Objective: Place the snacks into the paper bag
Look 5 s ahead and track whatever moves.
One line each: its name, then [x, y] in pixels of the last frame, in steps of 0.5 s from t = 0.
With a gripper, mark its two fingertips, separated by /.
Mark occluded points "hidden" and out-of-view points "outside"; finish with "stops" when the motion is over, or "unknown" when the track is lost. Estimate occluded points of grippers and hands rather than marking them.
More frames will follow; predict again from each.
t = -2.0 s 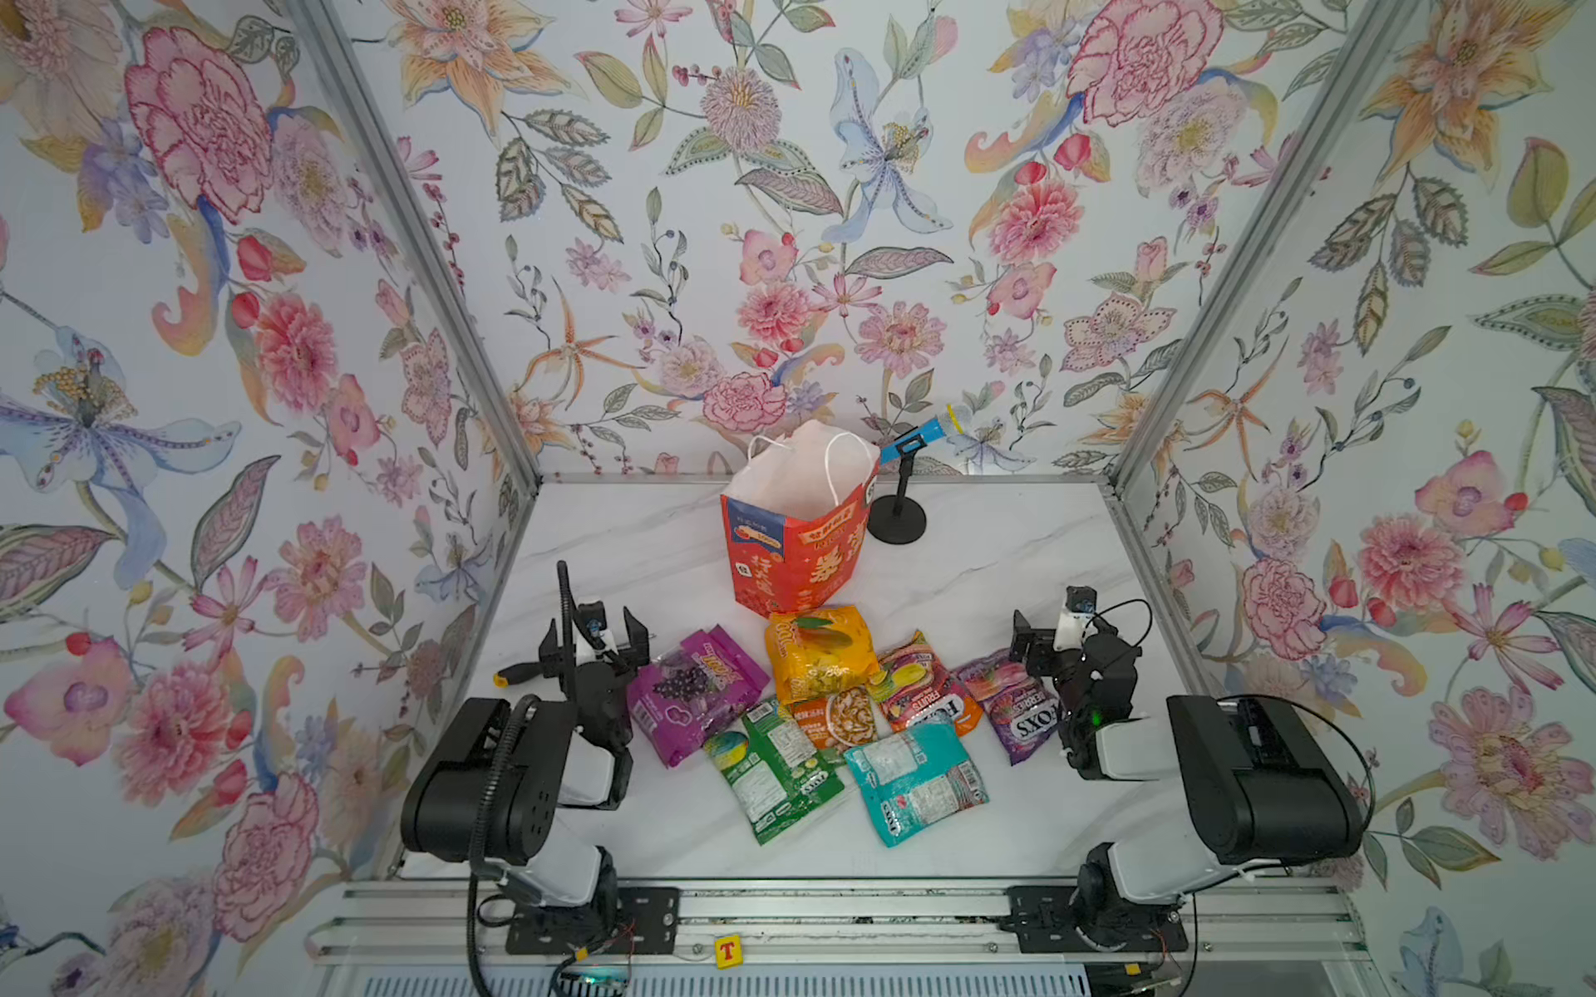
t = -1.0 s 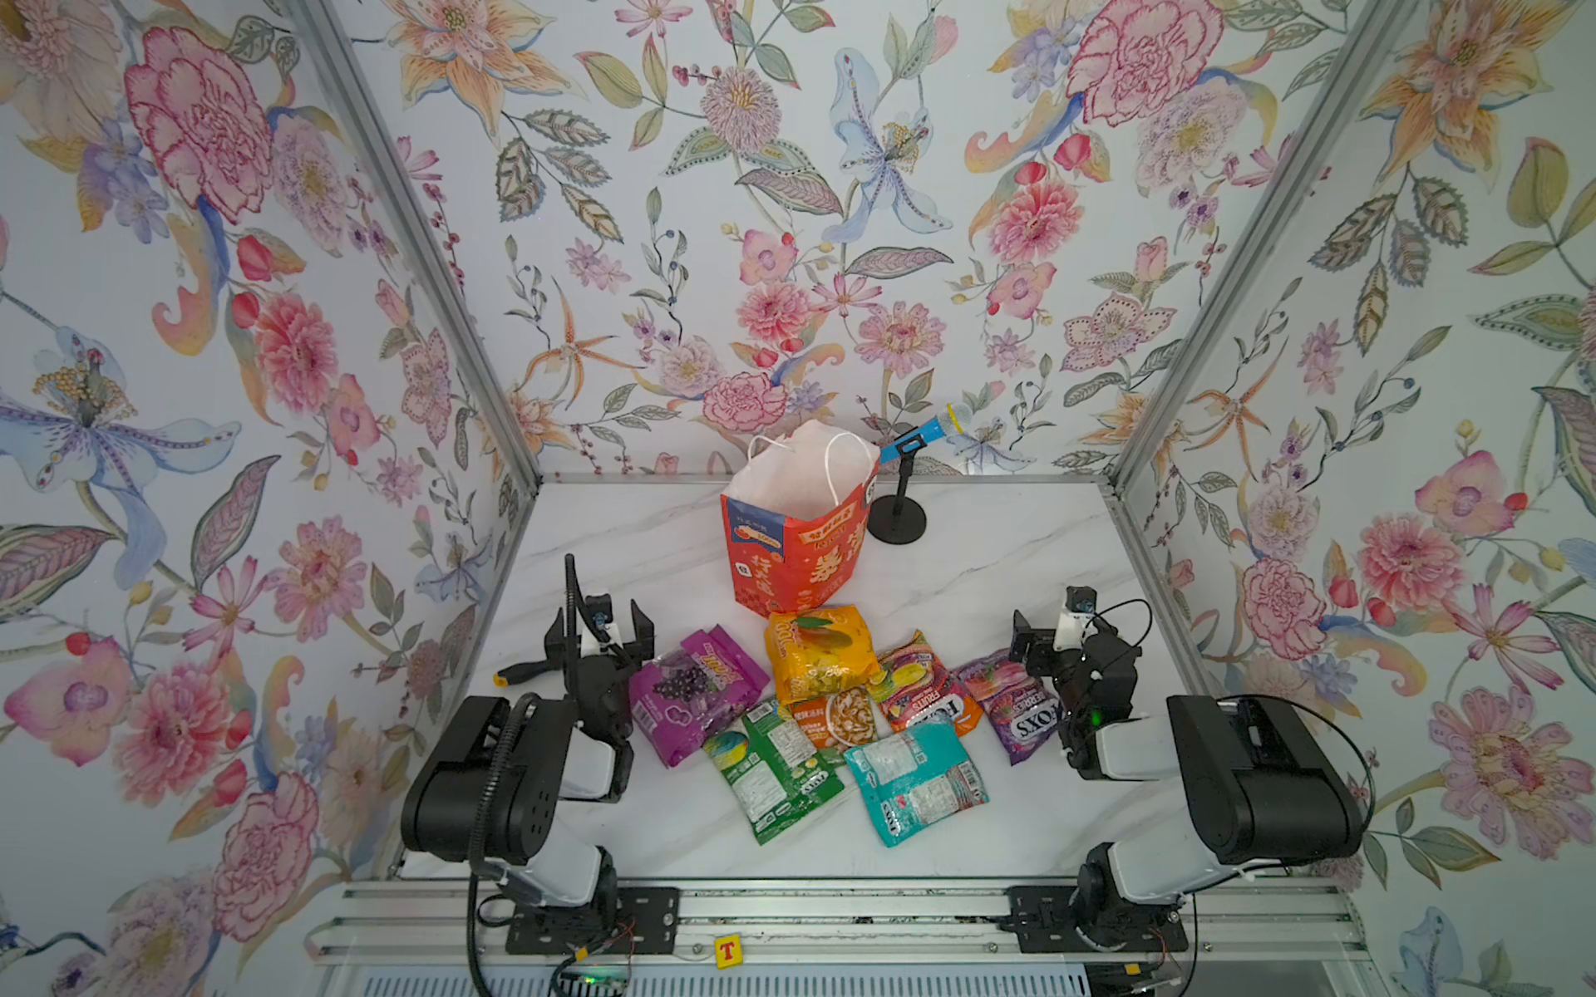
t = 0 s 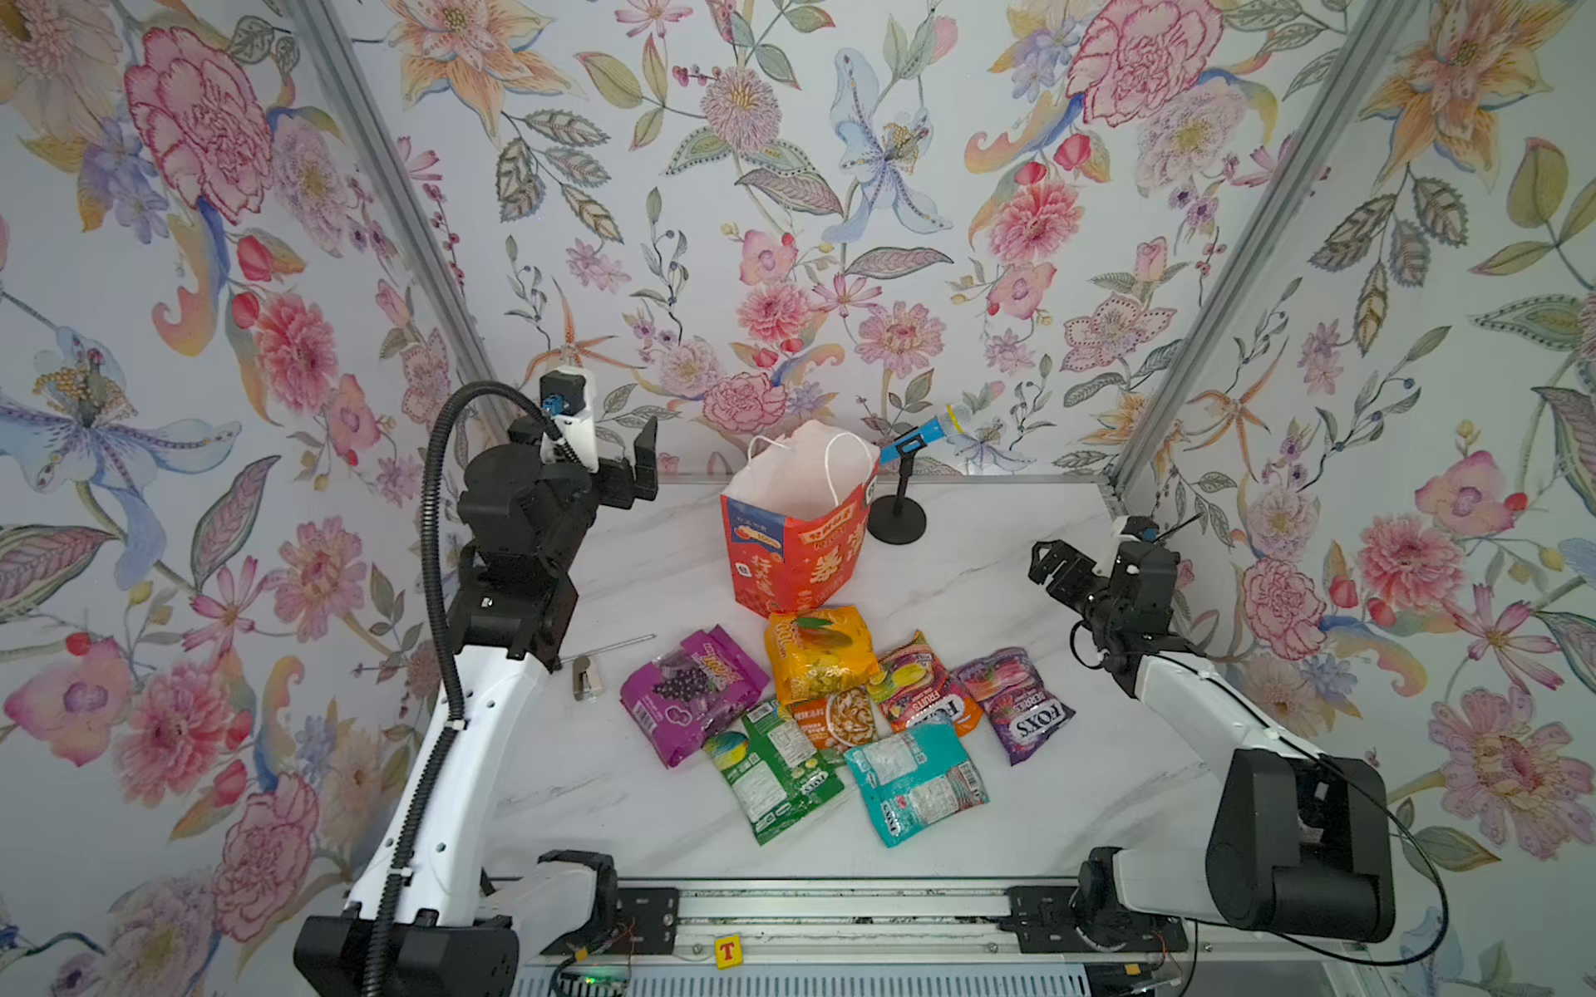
robot's left gripper: [581, 407]/[659, 416] [717, 401]/[776, 434] [751, 412]/[803, 444] [758, 423]/[802, 444] [734, 434]/[775, 448] [743, 440]/[774, 449] [749, 438]/[768, 443] [754, 448]/[760, 449] [749, 465]/[750, 465] [731, 475]/[731, 475] [729, 472]/[729, 472]
robot's right gripper: [1037, 547]/[1084, 577] [1026, 556]/[1070, 588] [1015, 566]/[1058, 598] [1010, 569]/[1051, 602] [1010, 568]/[1050, 602] [1007, 570]/[1045, 604] [1006, 569]/[1044, 603] [1008, 570]/[1046, 605] [1005, 570]/[1042, 604] [925, 579]/[964, 600] [848, 627]/[885, 641]

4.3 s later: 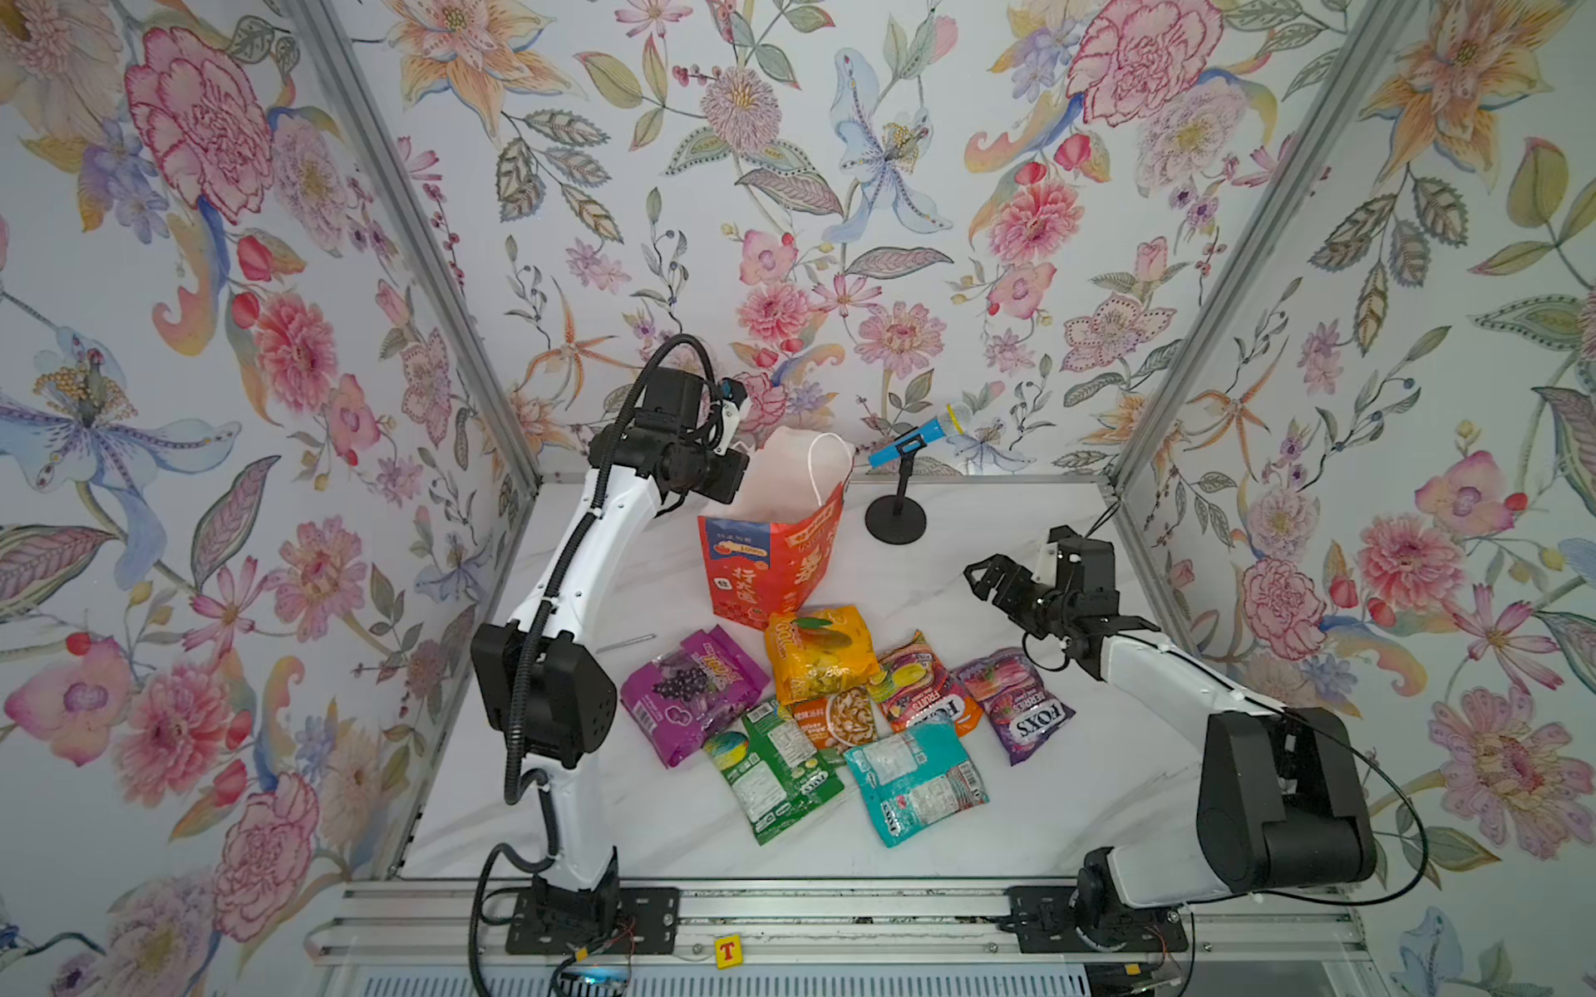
yellow snack pouch: [821, 651] [821, 651] [821, 651] [831, 643] [871, 560] [893, 482] [877, 444] [908, 442] [865, 454] [811, 435] [804, 439]
robot's left gripper: [738, 471]/[738, 471] [727, 471]/[728, 471] [729, 476]/[730, 476] [733, 477]/[733, 477] [734, 476]/[734, 476] [740, 476]/[740, 476] [750, 487]/[750, 486] [748, 515]/[749, 514] stops
robot's right gripper: [965, 571]/[1005, 599] [874, 611]/[912, 626] [835, 633]/[866, 644] [850, 625]/[851, 625] [884, 536]/[884, 536] [910, 447]/[911, 447] [904, 403]/[905, 403] [919, 427]/[920, 427] [881, 418]/[882, 418] [812, 402]/[813, 402] [782, 424]/[783, 424]

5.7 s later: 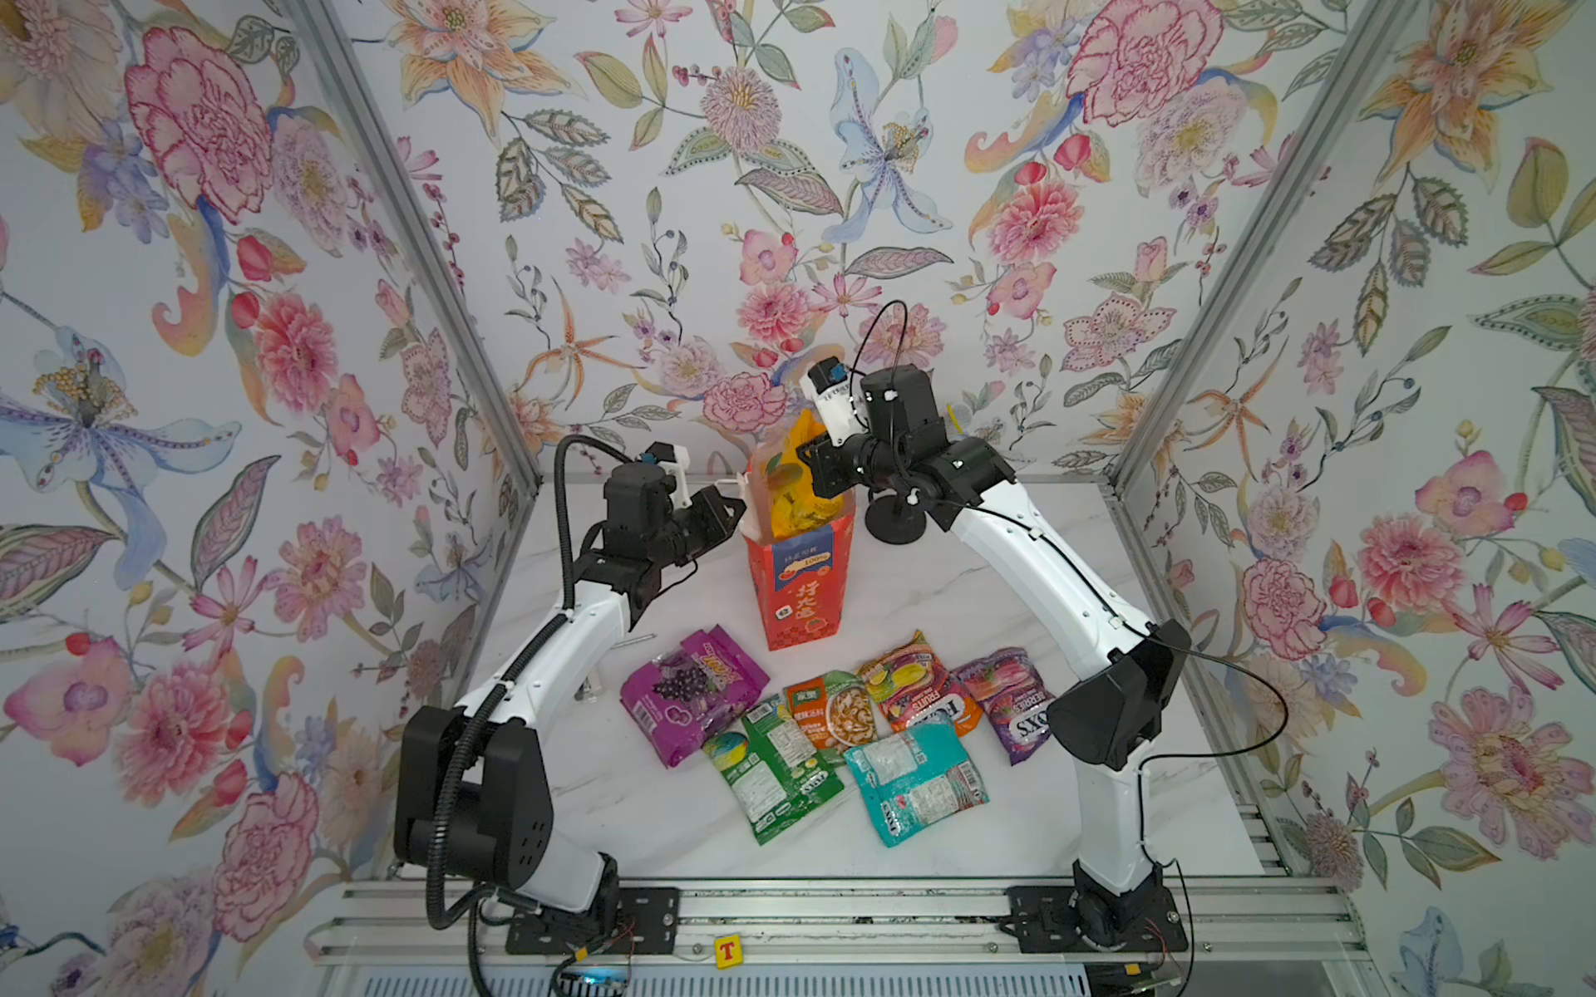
yellow snack pouch: [801, 479] [793, 506] [791, 519] [790, 539] [790, 546] [789, 546] hidden hidden hidden hidden hidden
purple grape snack pouch: [693, 693] [693, 693] [693, 693] [693, 693] [693, 693] [693, 693] [693, 693] [693, 693] [691, 688] [706, 664] [720, 619]
robot's right gripper: [797, 452]/[798, 451] [782, 494]/[783, 493] [768, 504]/[792, 490] [786, 440]/[817, 427] [834, 596]/[856, 590] [776, 664]/[797, 657] [739, 656]/[760, 649] [744, 667]/[753, 664] [742, 660]/[743, 660] [716, 642]/[717, 641] [723, 579]/[724, 578]

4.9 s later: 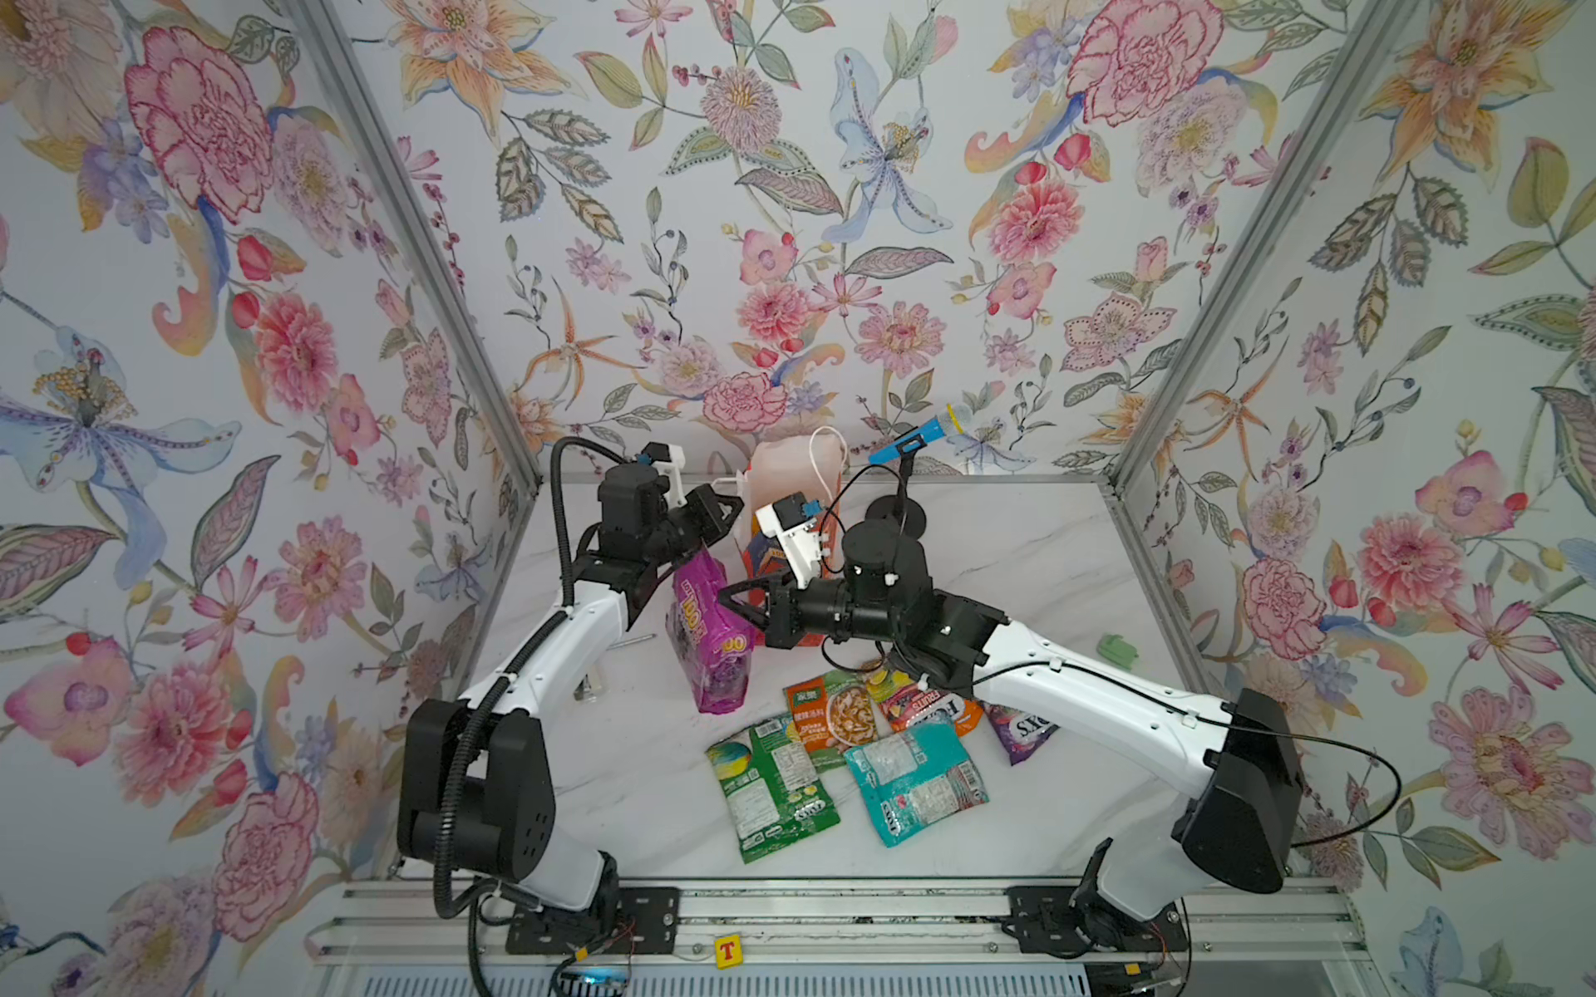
purple grape snack pouch: [713, 633] [748, 561] [810, 441] [797, 446] [791, 450] [793, 453] [795, 466] [813, 464] [813, 483] [818, 518] [821, 542]
robot's right gripper: [720, 594]/[721, 593] [764, 511]/[765, 511] [797, 396]/[799, 396] [760, 391]/[761, 391] [802, 377]/[803, 377] [790, 386]/[791, 386] [791, 416]/[792, 416] [821, 410]/[822, 409] [816, 419]/[817, 419] [794, 422]/[827, 420] [825, 425]/[864, 421]

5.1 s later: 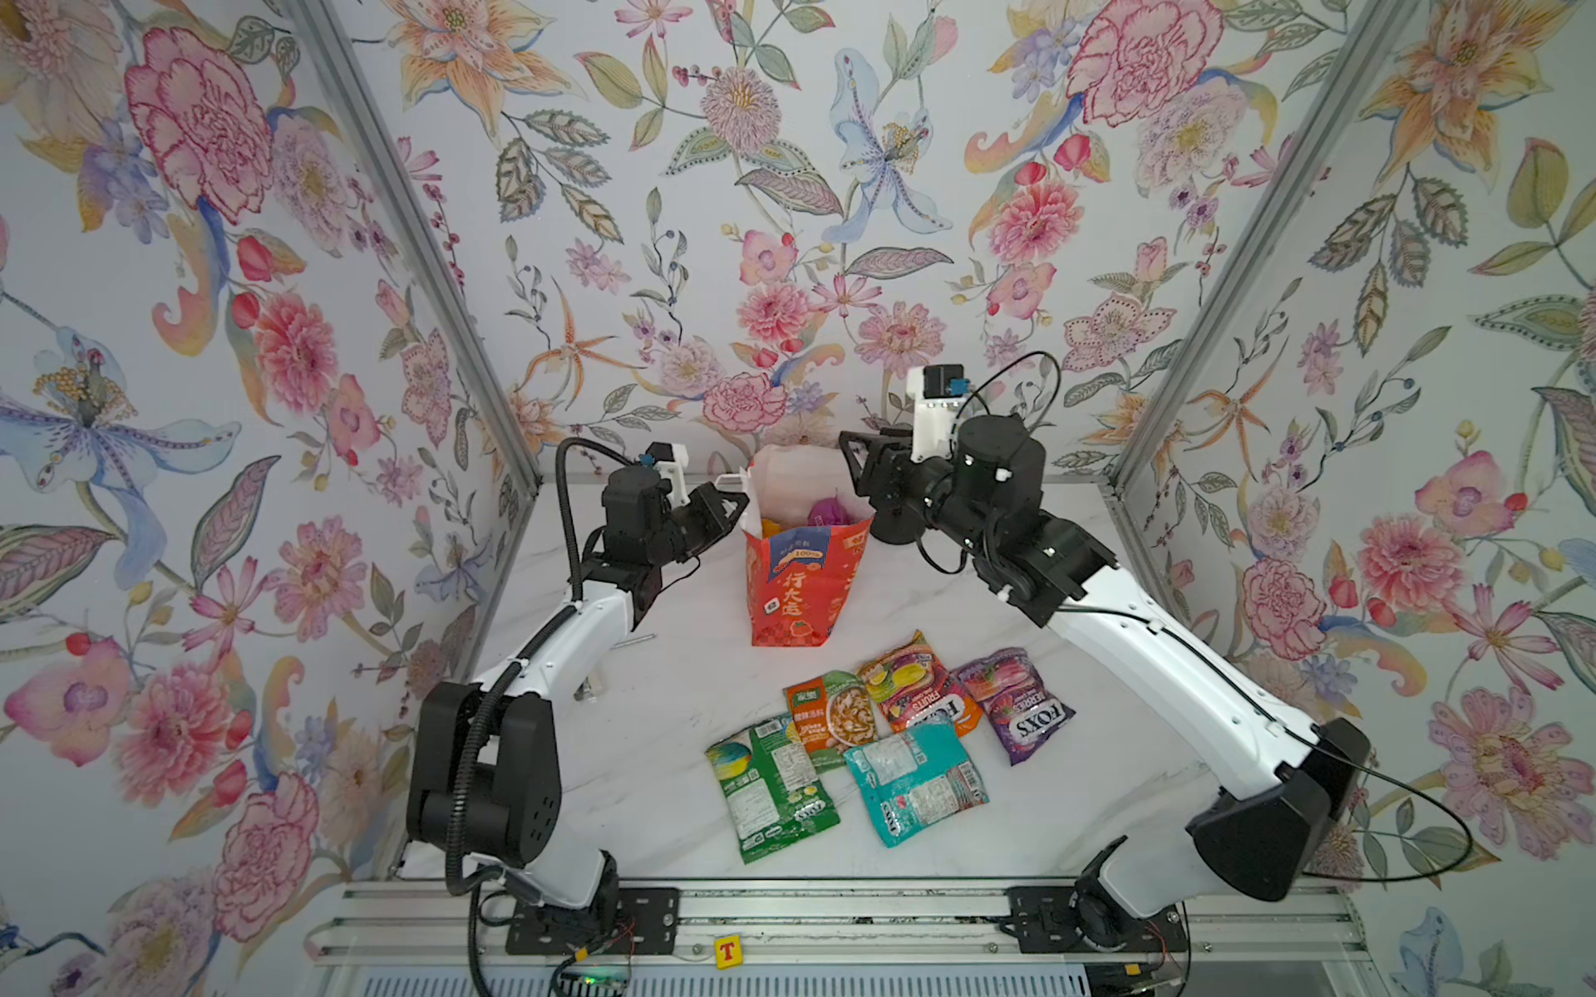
teal snack pouch: [915, 778] [915, 778] [915, 778] [915, 778] [910, 756] [902, 720] [883, 630] [877, 516] [837, 464] [801, 456] [798, 479]
robot's right gripper: [843, 437]/[880, 433] [908, 612]/[939, 615] [934, 715]/[966, 722] [946, 757]/[984, 769] [942, 757]/[949, 761] [936, 701]/[937, 701] [927, 602]/[928, 602] [929, 492]/[930, 492] [857, 414]/[858, 413] [820, 438]/[822, 438] [810, 464]/[812, 464]

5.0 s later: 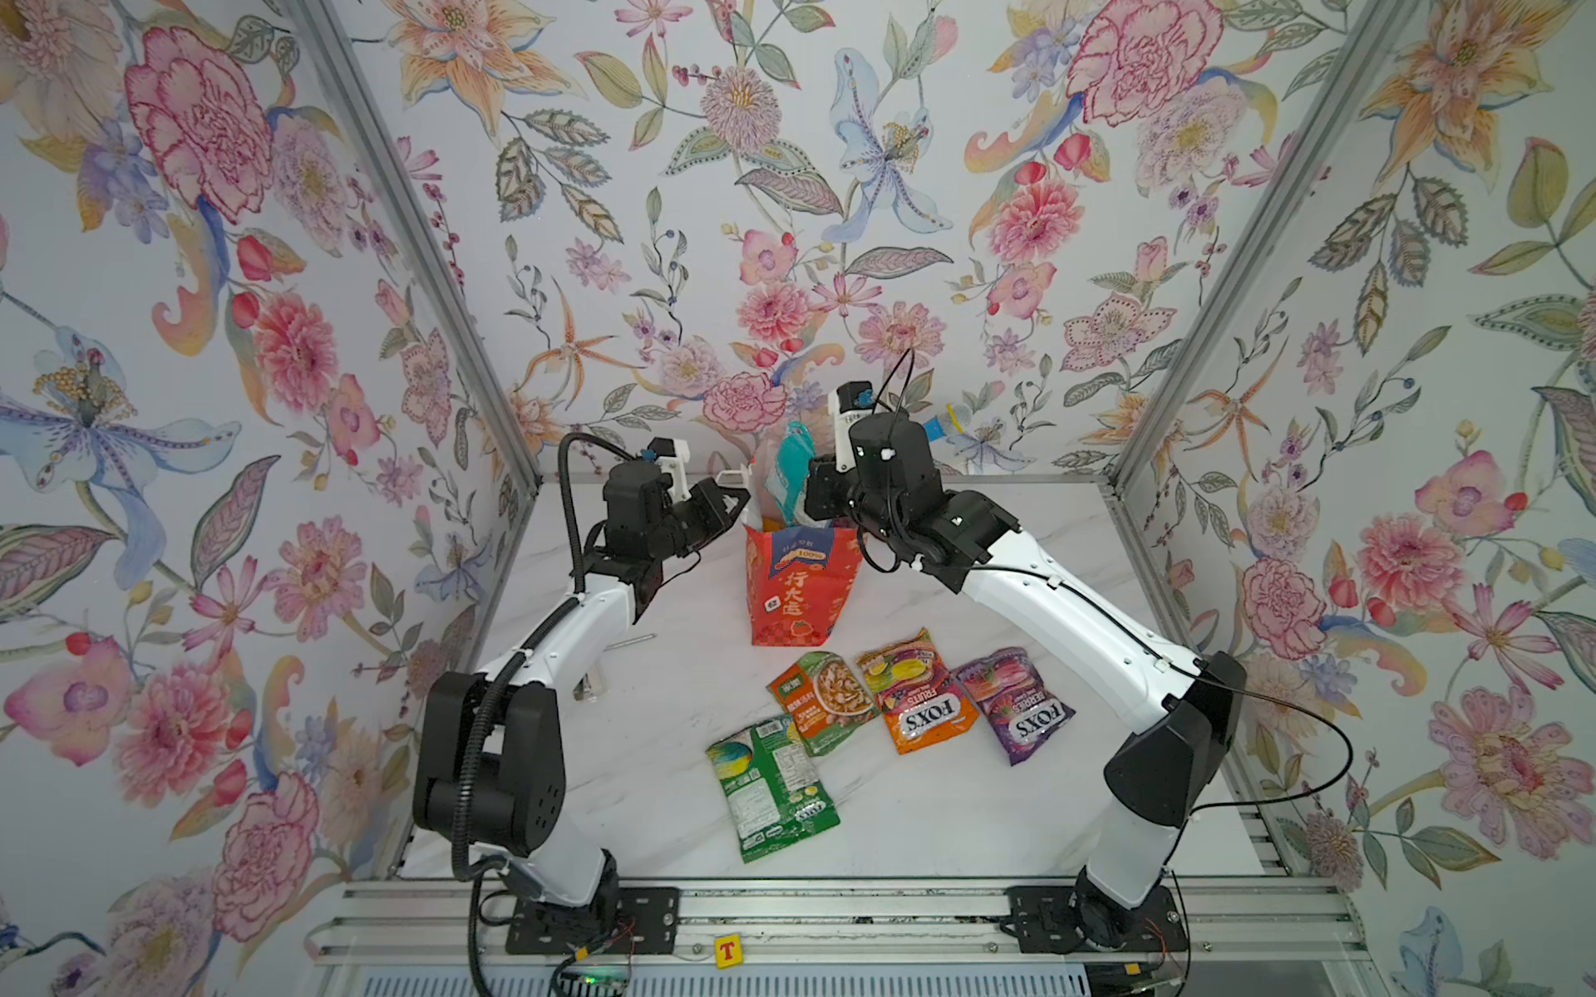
teal snack pouch: [798, 479] [788, 513] stops
robot's right gripper: [810, 464]/[812, 464] [790, 495]/[791, 495] [778, 496]/[795, 496] [785, 440]/[821, 441] [782, 477]/[806, 475] [782, 502]/[802, 499] [782, 489]/[783, 489] [773, 490]/[774, 490] [762, 459]/[789, 458] [872, 474]/[904, 476] [952, 656]/[985, 671]

